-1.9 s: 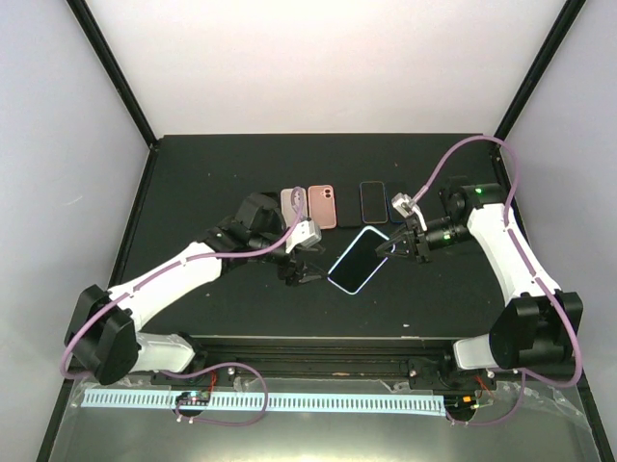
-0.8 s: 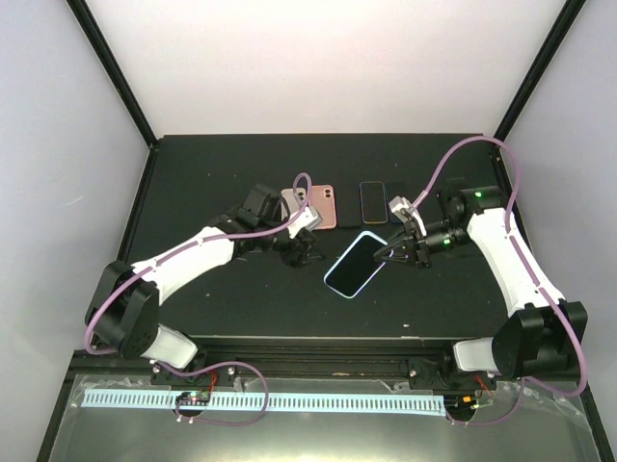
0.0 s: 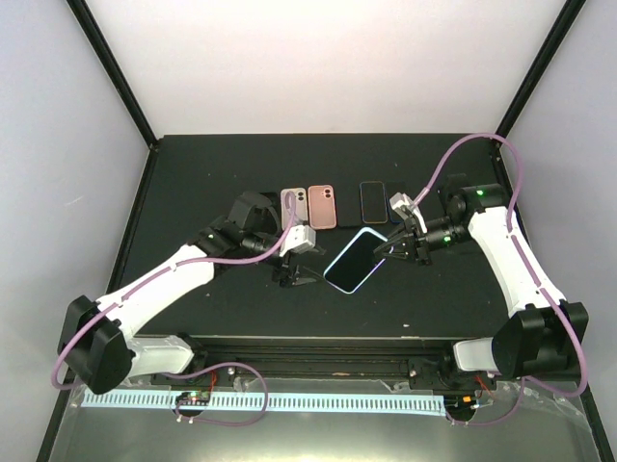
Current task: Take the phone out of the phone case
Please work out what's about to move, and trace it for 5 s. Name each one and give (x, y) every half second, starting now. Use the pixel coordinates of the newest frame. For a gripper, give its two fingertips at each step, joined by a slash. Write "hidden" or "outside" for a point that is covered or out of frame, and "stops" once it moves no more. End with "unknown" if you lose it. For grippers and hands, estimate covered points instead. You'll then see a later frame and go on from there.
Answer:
light blue phone case: (358, 260) (359, 260) (360, 258) (361, 256) (360, 256) (359, 259) (358, 259) (357, 239) (350, 219) (341, 201) (332, 183)
black phone: (358, 260) (359, 260) (359, 258) (360, 257) (359, 257) (358, 260) (357, 261) (356, 241) (350, 220) (342, 201) (334, 182)
robot's left gripper: (324, 252)/(322, 280) (324, 253)/(325, 276) (322, 251)/(325, 267) (326, 250)/(328, 263) (333, 251)/(334, 262) (341, 257)/(341, 267) (350, 261)/(349, 268) (345, 244)/(346, 247) (340, 213)/(341, 215) (335, 199)/(336, 198) (329, 193)/(331, 191)
robot's right gripper: (375, 253)/(375, 251) (375, 254)/(375, 252) (375, 254)/(375, 251) (375, 253)/(375, 250) (373, 253)/(372, 250) (372, 255)/(372, 252) (372, 255)/(372, 253) (368, 236)/(367, 229) (369, 211)/(372, 194) (366, 197)/(384, 174) (348, 198)/(364, 177)

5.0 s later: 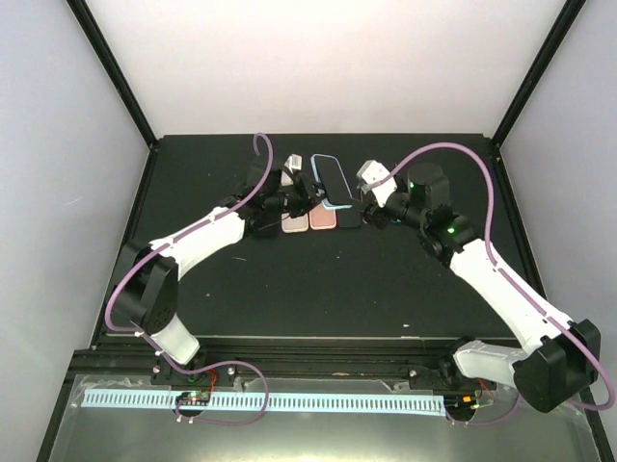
light blue phone case: (332, 182) (331, 185) (328, 183) (324, 181) (321, 180) (319, 182) (308, 188) (287, 188) (260, 191) (238, 201) (233, 211)
black phone: (334, 181) (333, 184) (331, 183) (328, 181) (325, 181) (324, 182) (339, 170) (359, 159) (365, 159) stops
robot's left gripper: (329, 193)/(331, 191) (331, 196)/(333, 194) (329, 194)/(331, 192) (328, 191)/(330, 189) (326, 189)/(328, 186) (325, 190)/(326, 188) (324, 194)/(326, 192) (289, 203)/(292, 201) (252, 199)/(255, 199) (233, 213)/(235, 212) (227, 223)/(229, 221)
robot's right gripper: (347, 199)/(363, 178) (330, 208)/(341, 189) (330, 201)/(337, 188) (330, 195)/(335, 186) (331, 187)/(333, 184) (334, 188)/(335, 186) (339, 188)/(340, 186) (370, 169)/(372, 168) (377, 173)/(379, 172) stops

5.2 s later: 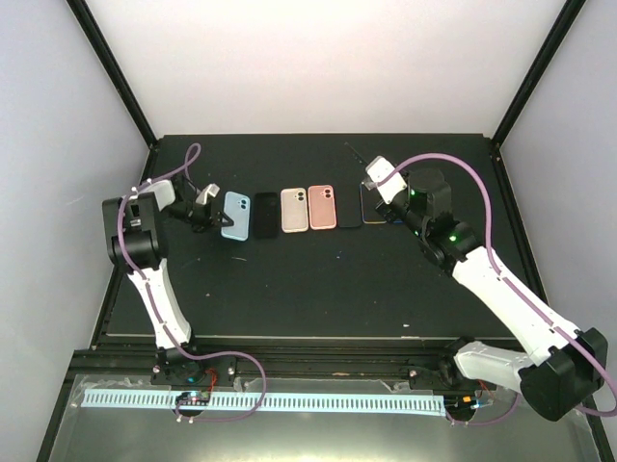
black phone: (362, 162) (360, 163) (361, 151) (356, 140) (338, 149) (319, 158) (311, 164) (301, 165) (301, 172) (314, 184) (329, 196)
robot's left gripper: (232, 225)/(233, 224) (232, 225)/(241, 219) (210, 199)/(234, 192) (240, 149)/(263, 147) (280, 151)/(291, 142) (294, 163)/(298, 150) (295, 161)/(296, 158) (287, 157)/(288, 155) (287, 162)/(288, 161) (305, 174)/(306, 175) (325, 184)/(325, 186)
robot's right gripper: (377, 177)/(378, 175) (375, 178)/(377, 176) (374, 167)/(375, 166) (371, 147)/(373, 145) (351, 162)/(352, 160) (329, 178)/(329, 176) (320, 186)/(320, 184) (329, 201)/(333, 185) (335, 216)/(345, 189) (347, 206)/(356, 182) (342, 214)/(344, 205)

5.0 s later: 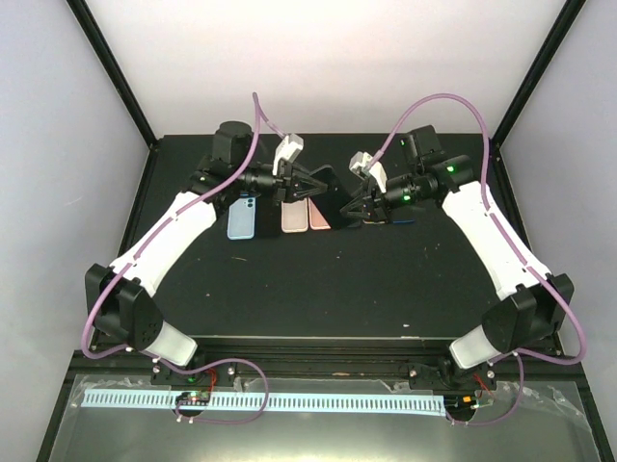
black phone: (331, 197) (342, 194) (371, 184) (422, 189) (436, 197) (429, 199) (421, 202) (420, 205) stops
robot's left gripper: (325, 185)/(326, 187) (324, 174)/(327, 192) (296, 157)/(309, 178) (280, 156)/(298, 175) (279, 158)/(297, 177) (276, 158)/(296, 176) (275, 161)/(297, 176) (272, 160)/(295, 175) (260, 155)/(286, 170) (241, 133)/(270, 147) (199, 133)/(230, 139)
robot's right gripper: (343, 212)/(344, 206) (347, 209)/(347, 207) (380, 198)/(380, 197) (427, 201)/(428, 201) (440, 204)/(441, 204) (433, 208)/(434, 208) (425, 209)/(426, 209) (421, 211)/(427, 216) (425, 205)/(439, 211) (433, 185)/(454, 185) (436, 174)/(461, 166)

